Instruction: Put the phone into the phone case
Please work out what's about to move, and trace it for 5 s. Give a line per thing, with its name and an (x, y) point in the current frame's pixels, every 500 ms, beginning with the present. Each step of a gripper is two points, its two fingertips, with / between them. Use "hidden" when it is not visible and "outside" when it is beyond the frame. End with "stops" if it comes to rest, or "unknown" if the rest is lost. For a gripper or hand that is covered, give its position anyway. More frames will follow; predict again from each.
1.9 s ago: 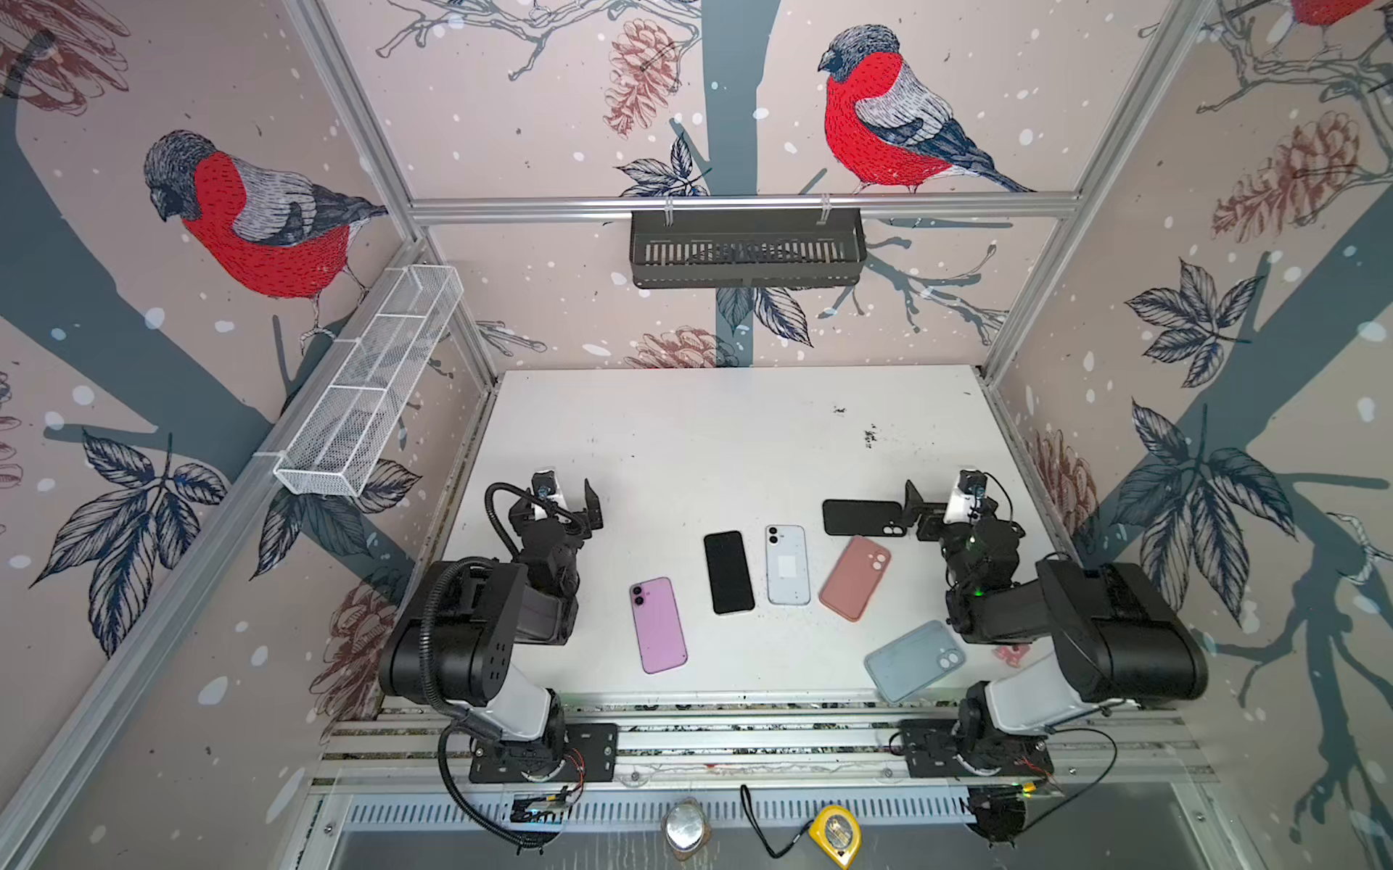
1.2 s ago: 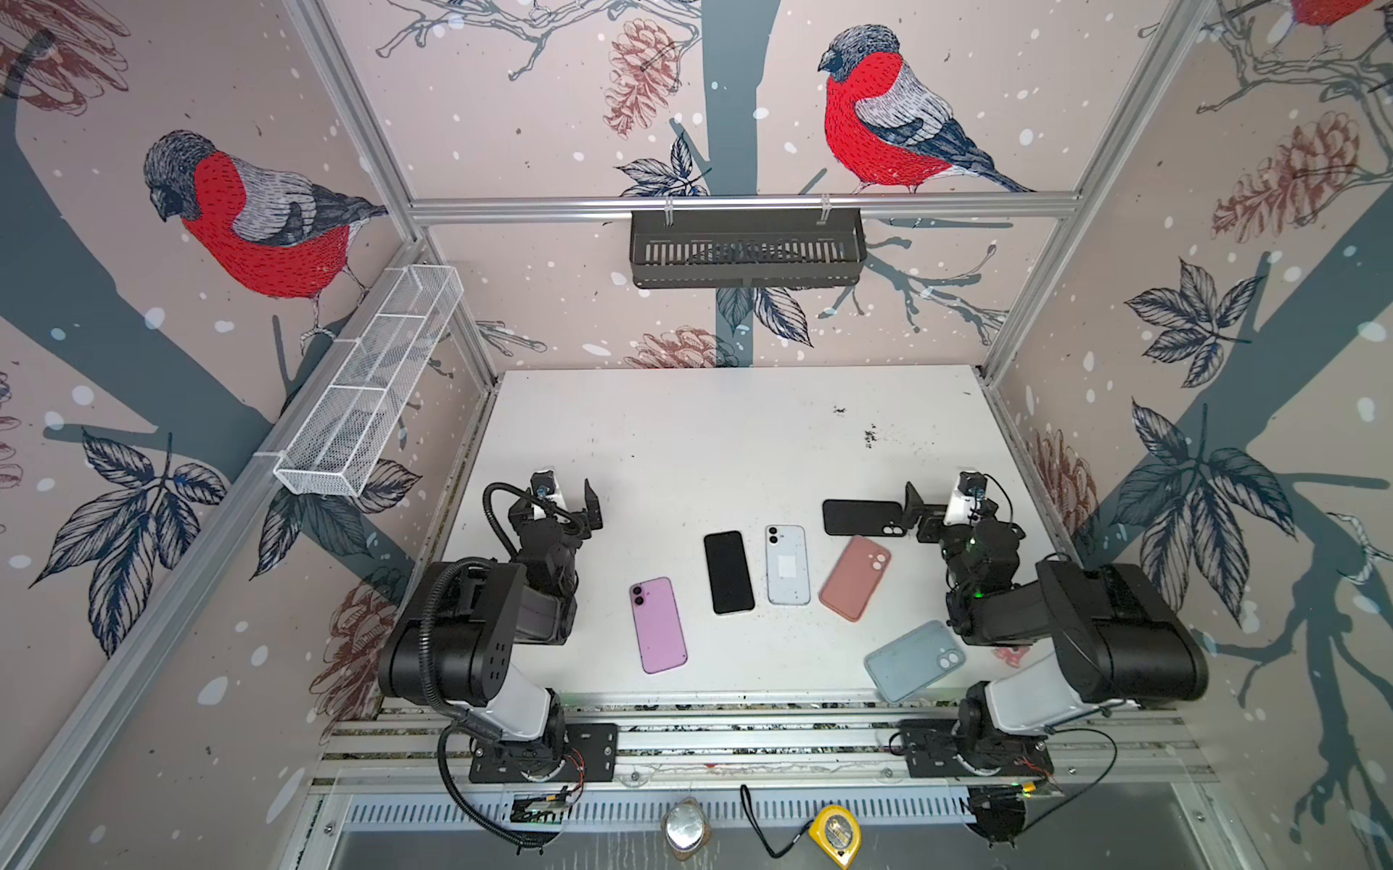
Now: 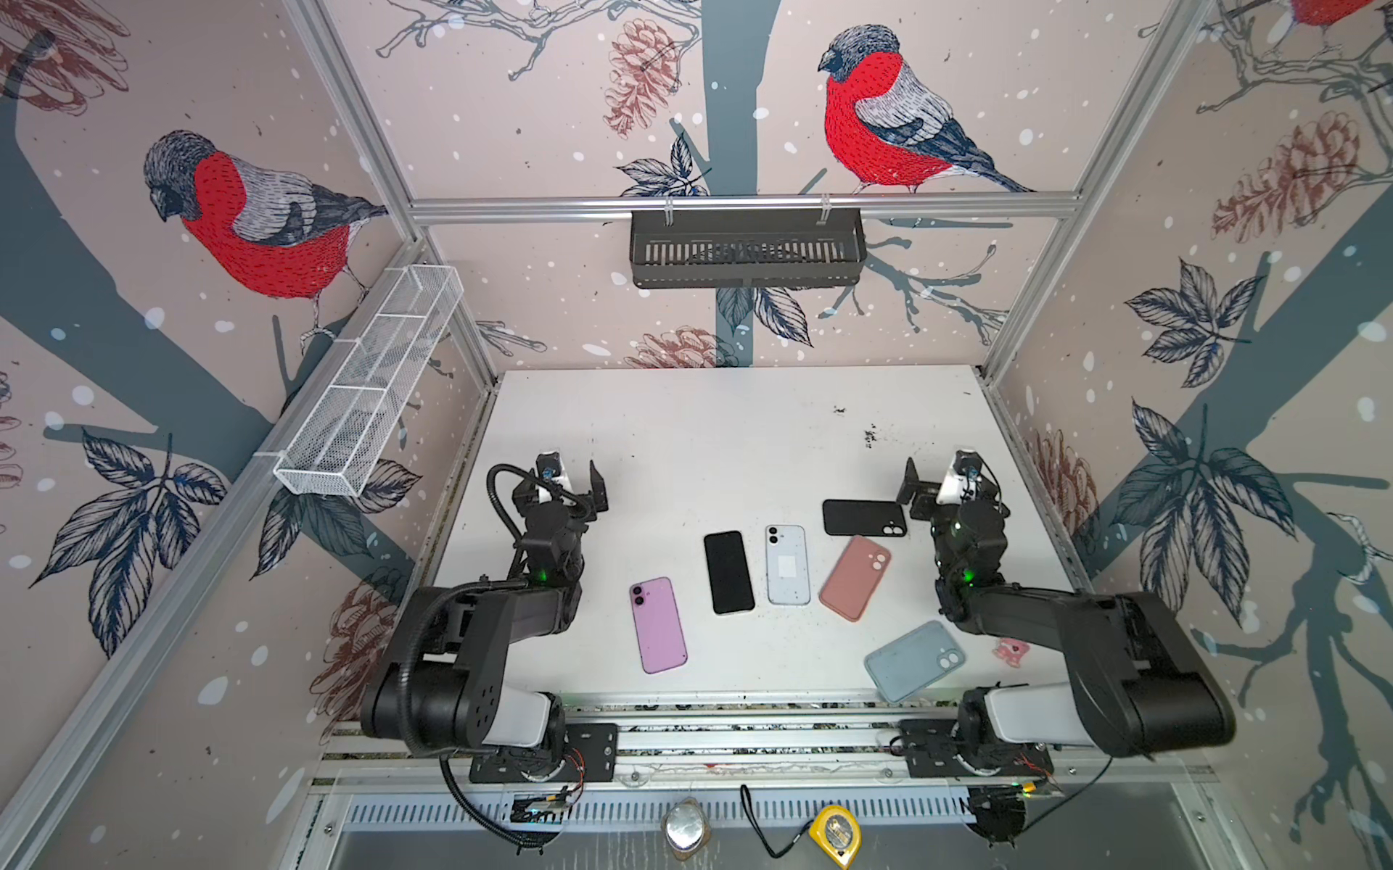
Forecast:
black phone case: (864, 518) (864, 518) (864, 518) (864, 518) (850, 482) (775, 452) (724, 471) (702, 478) (701, 480) (701, 481) (716, 463)
robot's left gripper: (536, 467)/(591, 460) (587, 409)/(643, 415) stops
robot's right gripper: (912, 456)/(969, 463) (879, 425)/(923, 442) (888, 490)/(913, 504) (901, 530)/(916, 538) (901, 518)/(903, 520) (793, 447)/(794, 447) (725, 450)/(739, 439) (737, 476)/(758, 478) (706, 491)/(724, 498) (706, 497)/(715, 501) (732, 477)/(733, 478)

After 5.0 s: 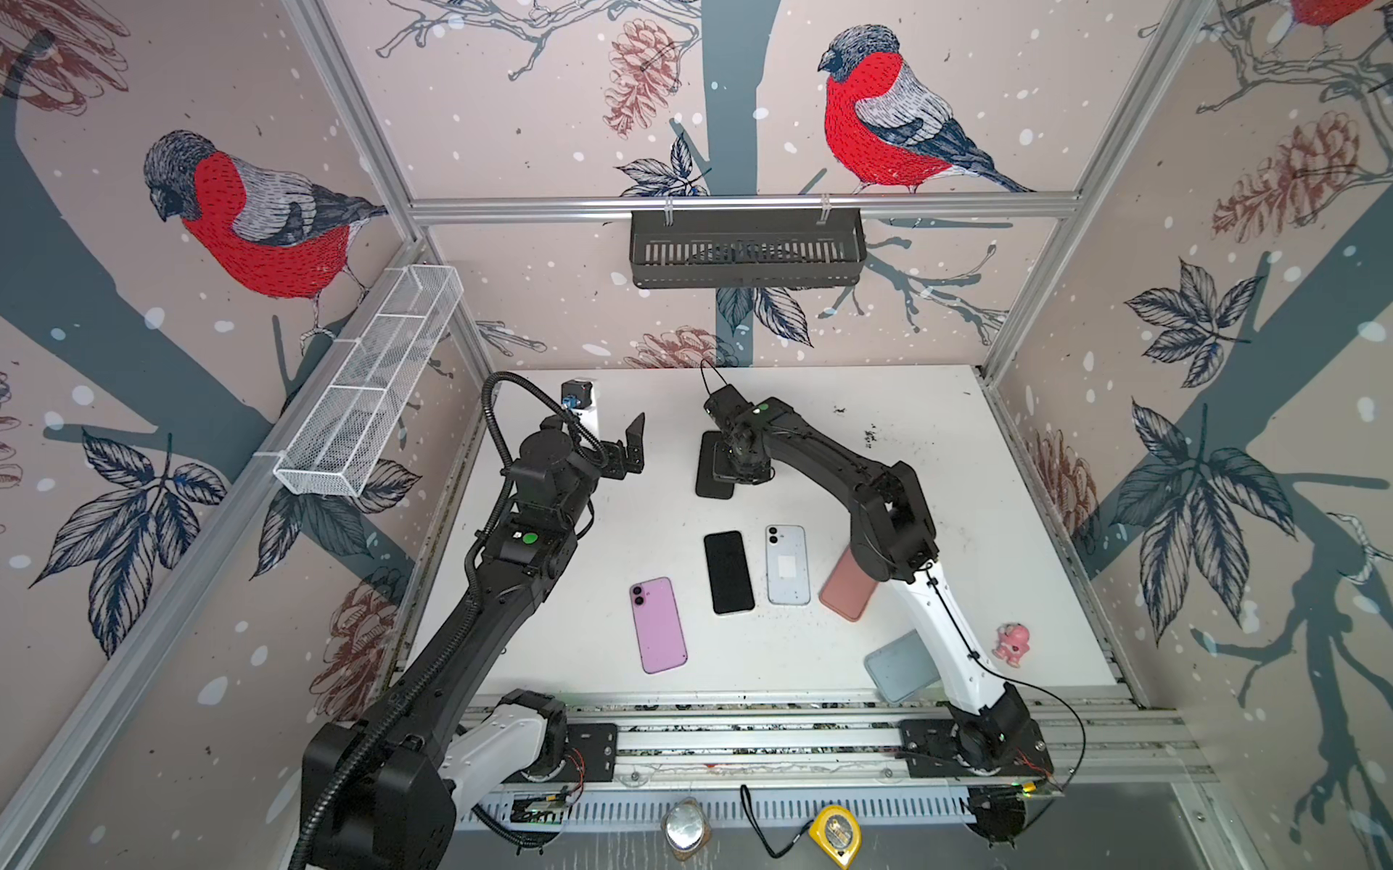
black phone case: (716, 463) (720, 472) (720, 472) (728, 480) (735, 489) stops
white phone with black screen: (786, 563) (786, 563) (786, 563) (786, 563) (786, 563) (786, 563) (786, 563) (787, 562) (798, 558) (826, 567) (851, 571)
robot's right gripper: (731, 478)/(732, 478) (745, 483)/(751, 479) (736, 488)/(742, 485) (741, 494)/(744, 493) (752, 517)/(789, 495) (758, 534)/(808, 525) (765, 554)/(813, 551) (769, 565)/(806, 565) (773, 545)/(812, 542) (811, 568)/(847, 553) (832, 567)/(869, 552)

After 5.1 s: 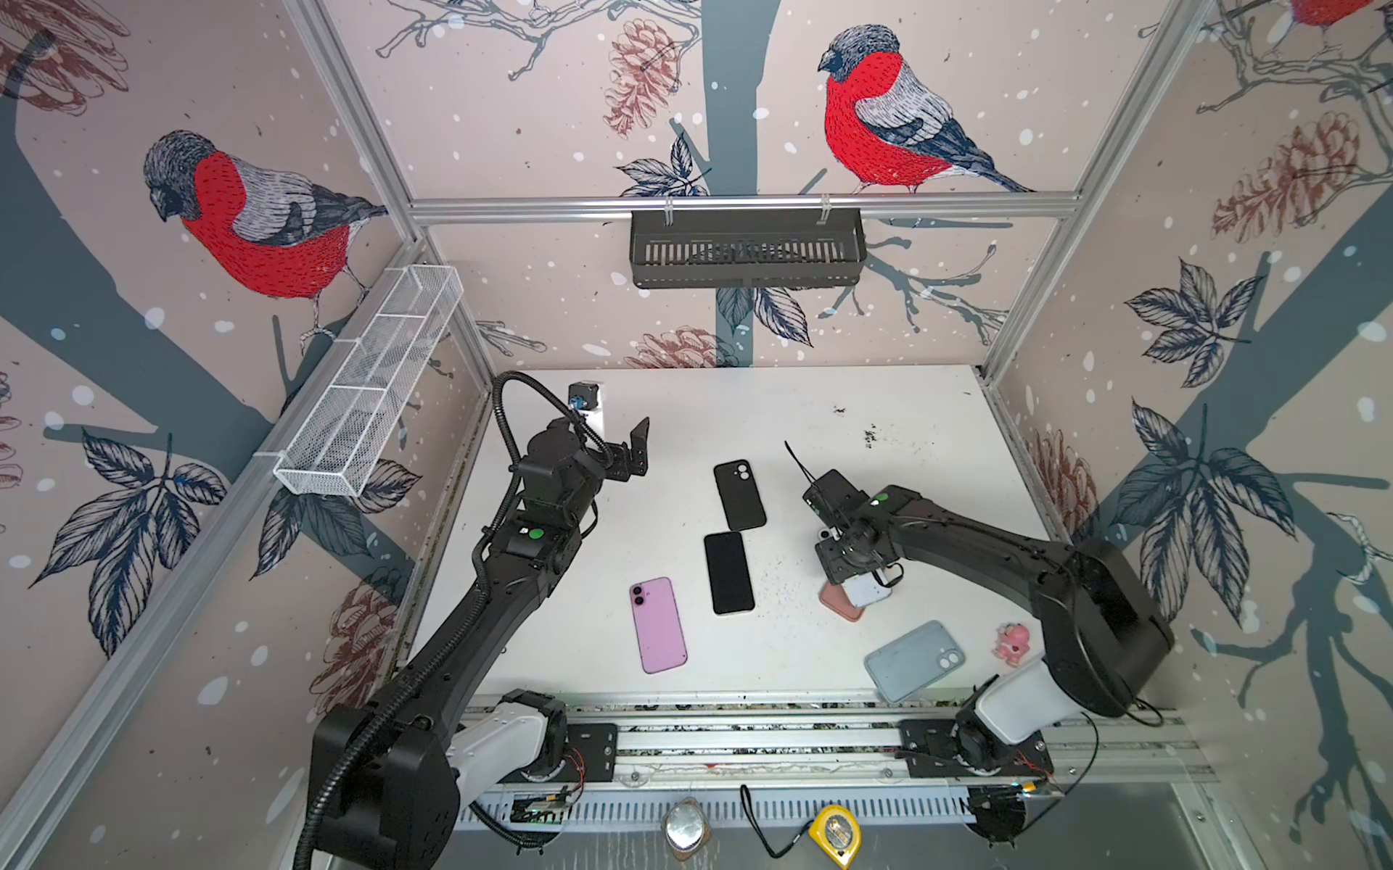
white phone with black screen: (855, 570) (860, 576) (862, 579) (861, 579) (841, 564) (800, 543) (777, 546) (773, 546) (768, 546) (735, 520) (714, 569)
robot's left gripper: (589, 412)/(645, 420) (589, 412)/(645, 420) (589, 412)/(645, 420) (589, 412)/(645, 420) (601, 412)/(655, 423) (705, 417)/(735, 433) (743, 483)/(757, 485) (761, 510)/(772, 512) (764, 514)/(768, 514) (724, 476)/(729, 478) (714, 590)/(715, 597)
robot's right gripper: (833, 569)/(869, 554) (837, 578)/(872, 561) (837, 582)/(878, 560) (836, 582)/(877, 572) (822, 575)/(858, 562) (776, 552)/(809, 528) (762, 569)/(789, 539) (757, 563)/(785, 532) (753, 564)/(789, 524) (820, 485)/(869, 473) (807, 512)/(817, 521)

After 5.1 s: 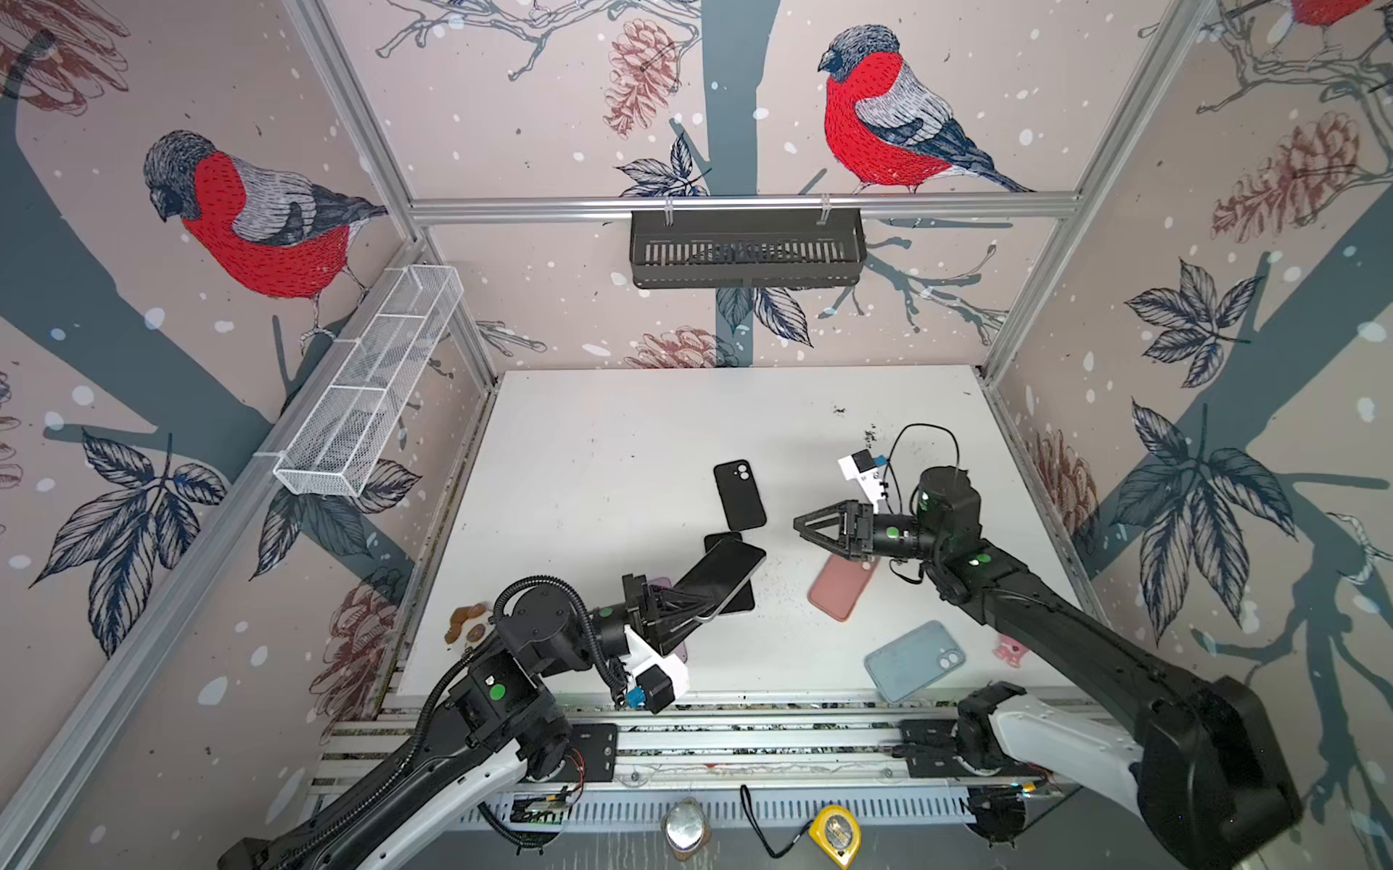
white phone with black screen: (712, 583) (716, 574) (721, 571) (759, 542) (834, 487) (824, 486) (815, 484) (810, 484) (797, 491) (786, 502) (790, 509)
robot's left gripper: (714, 600)/(715, 606) (718, 608)/(717, 612) (718, 611)/(717, 614) (720, 583)/(723, 617) (729, 489)/(750, 511) (756, 495)/(764, 507) (763, 497)/(766, 505) (771, 502)/(772, 504) (751, 489)/(752, 492) (745, 507)/(746, 510) (747, 511)/(748, 514)
robot's right gripper: (794, 524)/(800, 532) (756, 540)/(754, 547) (744, 545)/(742, 548) (799, 493)/(799, 494) (870, 481)/(871, 480) (878, 471)/(877, 469) (853, 479)/(852, 477) (847, 472)/(847, 470) (856, 484)/(861, 473) (849, 515)/(842, 504) (829, 519)/(825, 514)

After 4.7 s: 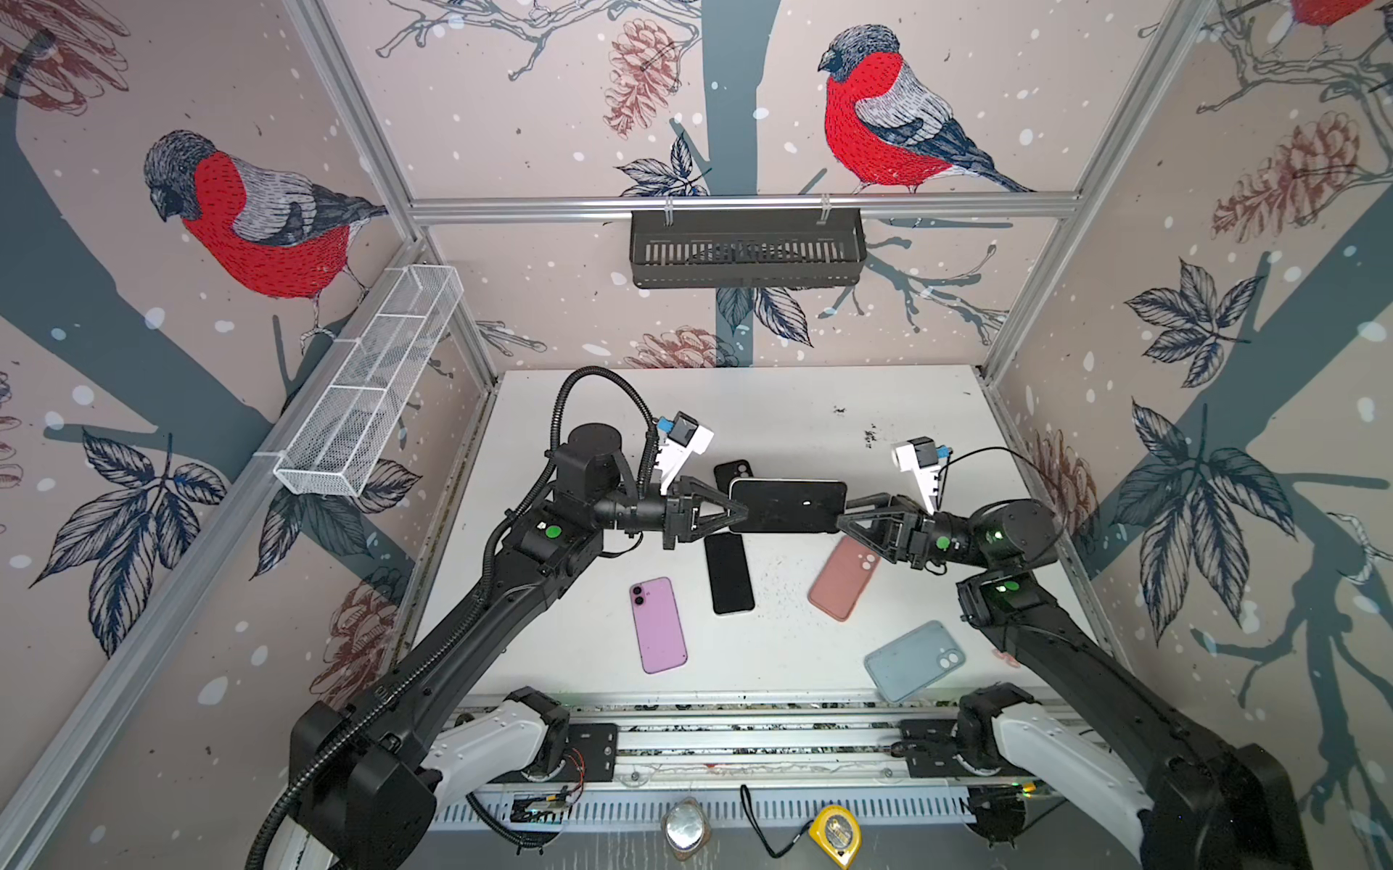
black phone case: (740, 494) (740, 494) (740, 494) (740, 494) (740, 502) (740, 510) (740, 518) (740, 518) (735, 515) (718, 507) (710, 502)
white phone with black screen: (788, 507) (792, 511) (860, 450) (877, 468) (856, 471) (835, 475) (812, 476) (782, 487) (790, 486) (793, 489) (765, 491)
robot's left gripper: (746, 509)/(747, 512) (747, 511)/(748, 514) (719, 449)/(738, 456) (723, 447)/(739, 455) (724, 467)/(726, 468) (704, 495)/(705, 496) (698, 489)/(712, 491) (696, 480)/(707, 480) (703, 506)/(712, 507) (683, 495)/(693, 495) (673, 478)/(684, 476)
robot's right gripper: (838, 519)/(831, 509) (827, 516)/(826, 515) (885, 468)/(886, 468) (896, 485)/(899, 485) (890, 490)/(893, 490) (865, 497)/(867, 497) (829, 483)/(832, 484) (792, 493)/(794, 494) (820, 482)/(822, 484) (815, 490)/(818, 492) (778, 494)/(780, 495)

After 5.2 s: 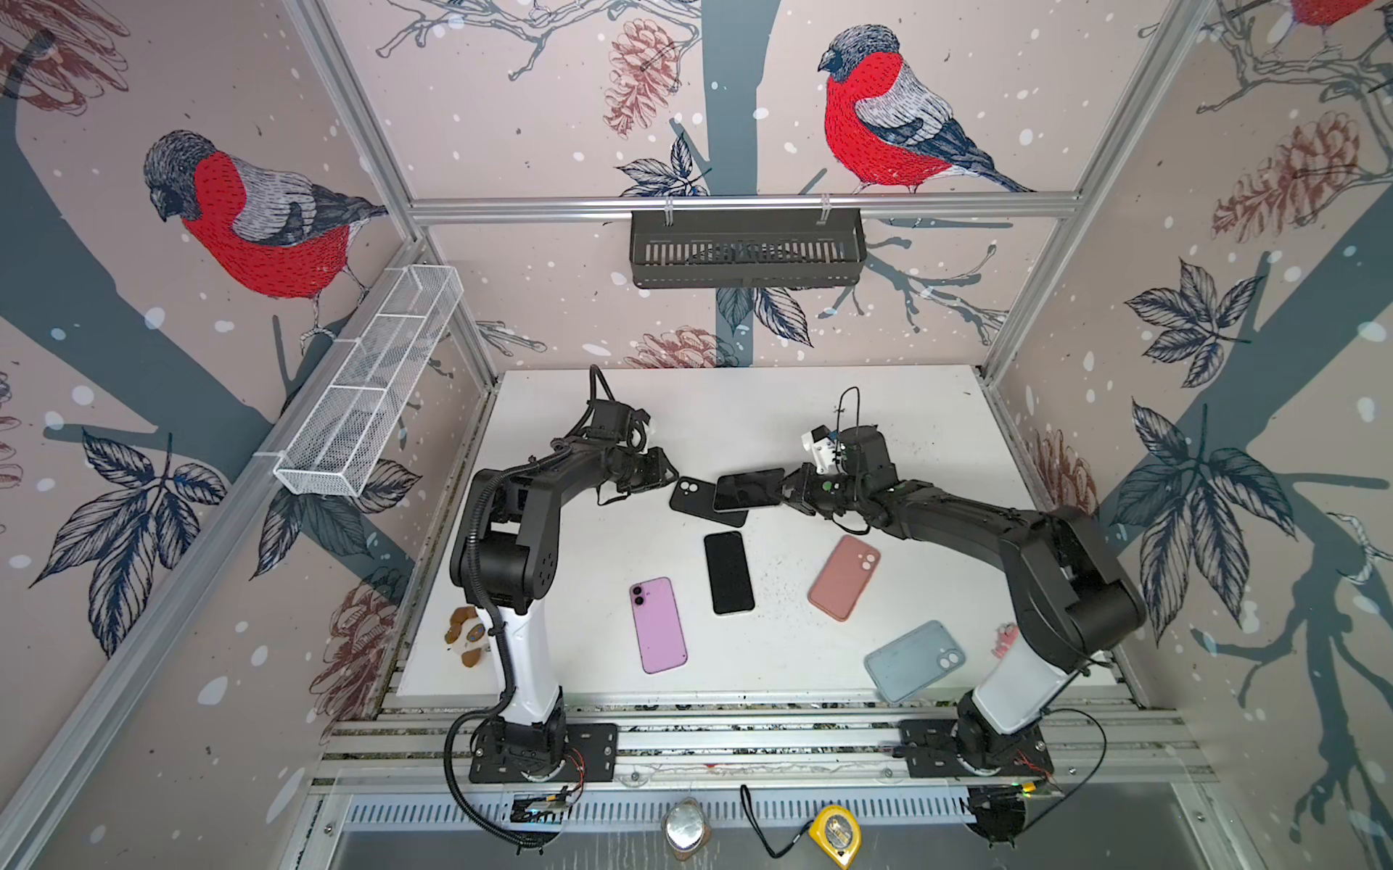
white phone with black screen: (751, 489) (727, 492) (721, 492) (723, 493) (730, 495) stops
robot's left gripper: (668, 479)/(679, 476) (679, 492)/(689, 488) (683, 496)/(693, 491) (684, 495)/(694, 490) (692, 497)/(701, 493) stops
robot's right gripper: (766, 490)/(769, 492) (745, 492)/(747, 494) (740, 491)/(742, 493) (736, 492)/(738, 494) (752, 493)/(761, 501) (764, 498)/(777, 504) (763, 504)/(770, 507) stops

